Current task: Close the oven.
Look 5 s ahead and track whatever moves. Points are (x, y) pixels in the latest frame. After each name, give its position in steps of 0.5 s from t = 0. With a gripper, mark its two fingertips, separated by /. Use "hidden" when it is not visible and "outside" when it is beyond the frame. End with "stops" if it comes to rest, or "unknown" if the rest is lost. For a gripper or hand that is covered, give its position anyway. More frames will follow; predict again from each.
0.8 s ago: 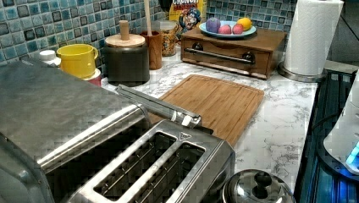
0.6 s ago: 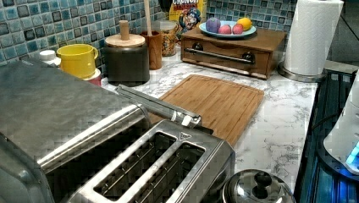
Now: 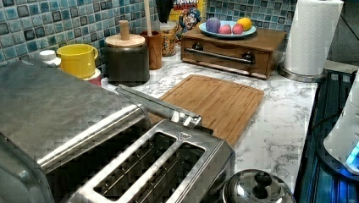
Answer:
black robot gripper: (162, 23)/(165, 22) (173, 50)/(176, 49) (172, 66)/(175, 66) (170, 81)/(174, 84) (171, 92)/(175, 94) (172, 101)/(176, 104) (171, 107)/(175, 109) (168, 105)/(172, 107) (163, 104)/(168, 106) (162, 102)/(166, 104) (160, 100)/(164, 103)

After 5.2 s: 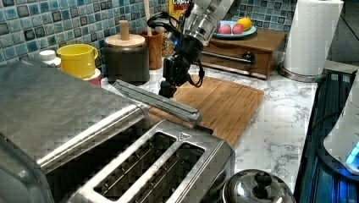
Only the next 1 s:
glass oven door with metal handle: (150, 110) (148, 108) (142, 98)
black robot gripper: (160, 98)/(164, 100) (158, 96)/(163, 97) (146, 82)/(150, 84)

